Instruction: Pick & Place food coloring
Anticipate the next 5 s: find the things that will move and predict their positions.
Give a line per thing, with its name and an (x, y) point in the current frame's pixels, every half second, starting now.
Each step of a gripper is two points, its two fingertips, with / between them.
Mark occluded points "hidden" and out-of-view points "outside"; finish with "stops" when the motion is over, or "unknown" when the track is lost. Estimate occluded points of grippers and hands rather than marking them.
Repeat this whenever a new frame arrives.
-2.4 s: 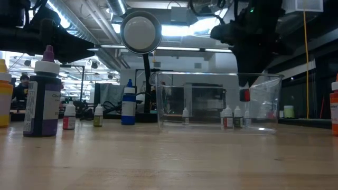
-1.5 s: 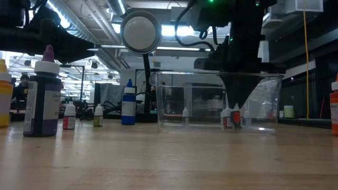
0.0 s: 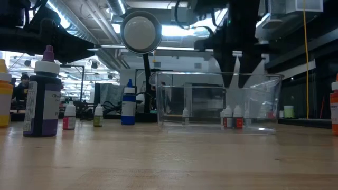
robot's right gripper: (228, 87)/(241, 87) (211, 55)/(220, 56) (214, 56)/(223, 56) (215, 79)/(228, 77) (217, 101)/(232, 100) (216, 113)/(231, 113) (215, 119)/(230, 118) (219, 118)/(227, 118) (223, 118)/(226, 117) (221, 118)/(233, 117) (224, 119)/(232, 118)

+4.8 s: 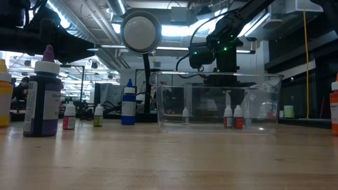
black-label food coloring bottle: (227, 117) (225, 114) (220, 98) (217, 68) (227, 63) (225, 85) (223, 96) (225, 103) (229, 111) (234, 115) (235, 117)
robot's right gripper: (223, 119)/(233, 117) (225, 118)/(229, 118) (220, 95)/(223, 95) (213, 61)/(216, 61) (229, 62)/(233, 63) (226, 85)/(231, 86) (221, 97)/(226, 97) (222, 101)/(228, 100) (225, 110)/(232, 109) (233, 115)/(240, 113) (230, 112)/(238, 110)

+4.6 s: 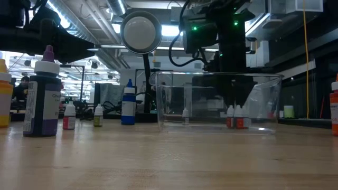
blue-label food coloring bottle: (247, 118) (247, 118) (247, 118) (247, 118) (247, 118) (247, 118) (247, 118) (247, 118) (247, 118) (247, 118) (240, 109)
robot's right gripper: (232, 114)/(239, 113) (230, 112)/(239, 110) (217, 105)/(234, 103) (215, 76)/(231, 75) (242, 87)/(258, 85) (238, 102)/(254, 101) (240, 109)/(258, 110) (237, 110)/(255, 111) (237, 116)/(255, 117) (242, 116)/(251, 117) (242, 115)/(246, 115)

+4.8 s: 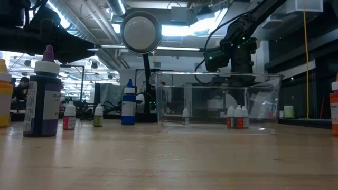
blue-label food coloring bottle: (246, 118) (233, 96) (220, 74) (224, 62) (245, 81) (256, 103) (245, 113) (248, 116) stops
robot's right gripper: (245, 116)/(249, 117) (234, 104)/(237, 105) (217, 70)/(221, 71) (227, 54)/(231, 56) (250, 77)/(254, 78) (257, 99)/(262, 99) (248, 109)/(253, 109) (249, 112)/(255, 112) (247, 104)/(255, 104) (229, 76)/(238, 77) (200, 61)/(217, 65)

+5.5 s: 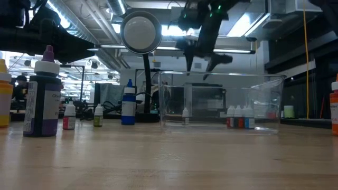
brown-label food coloring bottle: (185, 116) (185, 116) (185, 116) (185, 116) (185, 116) (185, 116) (185, 116) (185, 116) (185, 116) (186, 116) (191, 105)
robot's right gripper: (188, 78)/(204, 83) (185, 100)/(202, 104) (176, 107)/(193, 112) (174, 112)/(192, 117) (177, 112)/(191, 116) (179, 113)/(191, 116) (179, 119)/(191, 122) (178, 119)/(189, 122) (178, 119)/(189, 122) (180, 120)/(186, 121) (195, 114)/(199, 114)

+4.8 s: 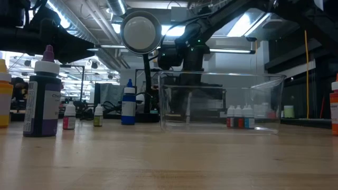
brown-label food coloring bottle: (187, 116) (196, 90) (207, 67) (218, 63) (223, 80) (224, 95) (226, 110) (226, 117) stops
robot's right gripper: (185, 119)/(190, 120) (197, 96)/(202, 96) (202, 63)/(206, 65) (217, 63)/(223, 65) (221, 90)/(228, 92) (222, 110)/(229, 111) (223, 119)/(231, 119) (221, 119)/(233, 119) (214, 102)/(225, 102) (210, 72)/(224, 75) (254, 33)/(265, 41)

